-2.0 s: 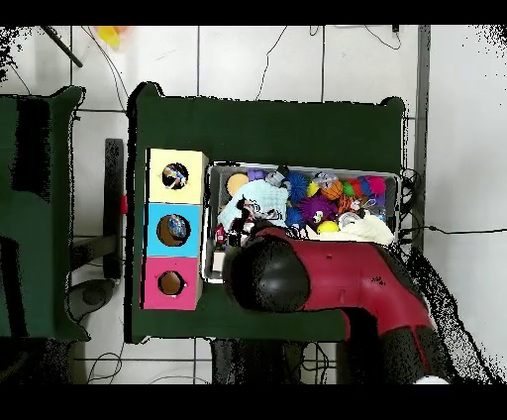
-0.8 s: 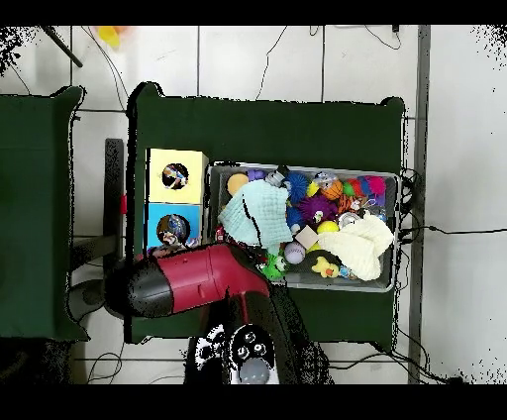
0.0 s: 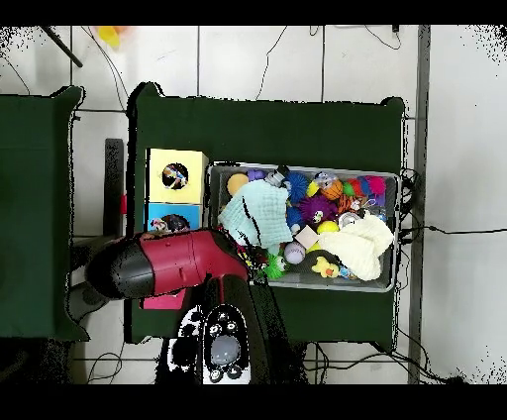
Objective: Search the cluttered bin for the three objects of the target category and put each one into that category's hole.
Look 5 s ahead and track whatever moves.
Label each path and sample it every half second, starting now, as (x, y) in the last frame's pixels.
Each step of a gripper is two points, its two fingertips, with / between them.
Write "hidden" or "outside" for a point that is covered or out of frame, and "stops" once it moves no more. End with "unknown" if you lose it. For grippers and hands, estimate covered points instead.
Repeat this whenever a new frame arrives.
clear plastic toy capsule: (161, 224) (158, 205) (156, 189) (156, 182) (160, 181) (161, 177) (156, 170) (154, 167) (155, 166) (162, 165) (170, 164)
gripper: (177, 237)/(177, 237) (178, 217)/(178, 217) (173, 202)/(173, 202) (170, 193)/(170, 193) (177, 196)/(177, 196) (178, 190)/(178, 190) (171, 183)/(171, 183) (168, 180)/(168, 180) (169, 179)/(169, 179) (175, 178)/(175, 178) (184, 177)/(184, 177)

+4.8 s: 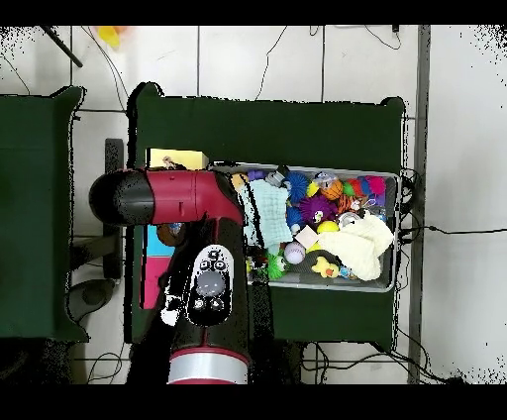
gripper: (182, 178)/(182, 178) (188, 173)/(188, 173) (186, 173)/(186, 173) (182, 175)/(182, 175) (183, 172)/(183, 172) (189, 170)/(189, 170) (180, 169)/(190, 171) (180, 169)/(191, 171) (187, 169)/(187, 169) stops

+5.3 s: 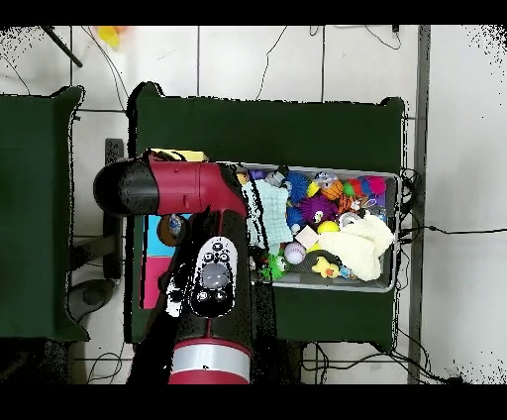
gripper: (184, 160)/(185, 160) (174, 151)/(191, 156) (182, 154)/(184, 154) (181, 156)/(181, 156) (176, 163)/(176, 163) (186, 168)/(186, 168) (196, 170)/(196, 170) (187, 173)/(187, 173) (186, 177)/(186, 177) stops

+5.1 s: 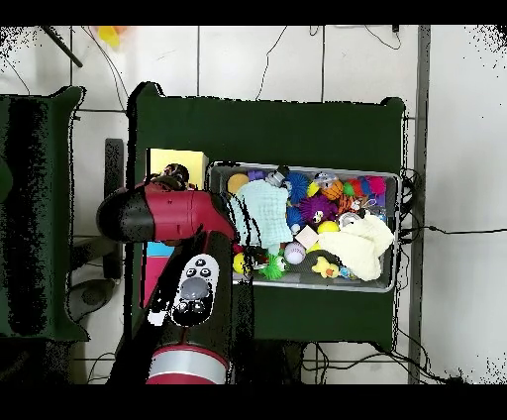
gripper: (187, 178)/(187, 178) (188, 178)/(188, 178) (189, 177)/(189, 177) (189, 176)/(189, 176) (190, 176)/(190, 176) (185, 176)/(185, 176) (177, 175)/(177, 175) (170, 178)/(170, 178) (176, 185)/(176, 185) stops

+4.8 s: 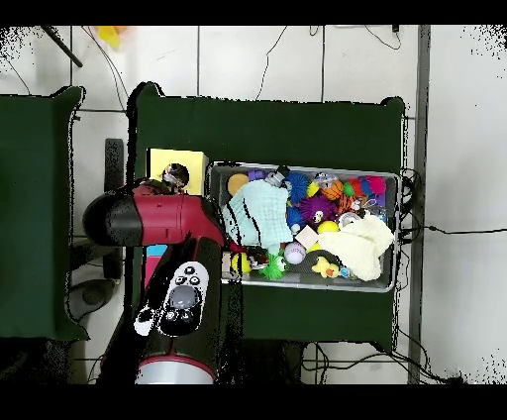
gripper: (177, 183)/(177, 183) (180, 182)/(180, 182) (182, 181)/(182, 181) (187, 178)/(187, 178) (190, 173)/(190, 173) (189, 174)/(189, 174) (189, 174)/(189, 174) (186, 177)/(186, 177) (180, 177)/(180, 177) (183, 176)/(183, 176) (214, 188)/(214, 188)

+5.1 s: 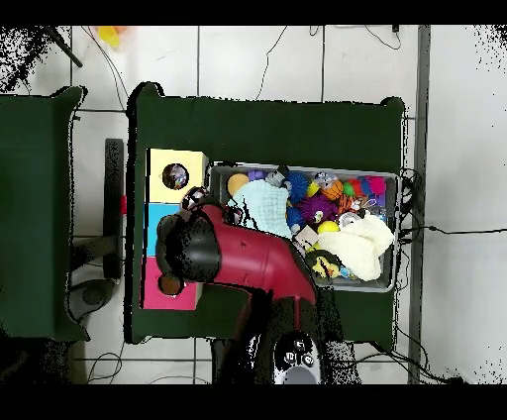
gripper: (222, 194)/(222, 194) (248, 222)/(248, 222) (249, 241)/(249, 241) (258, 253)/(258, 253) (273, 268)/(273, 268) (269, 253)/(269, 253) (257, 207)/(257, 207) (252, 177)/(252, 177) (268, 167)/(268, 167) (287, 167)/(287, 167) (288, 165)/(297, 169)

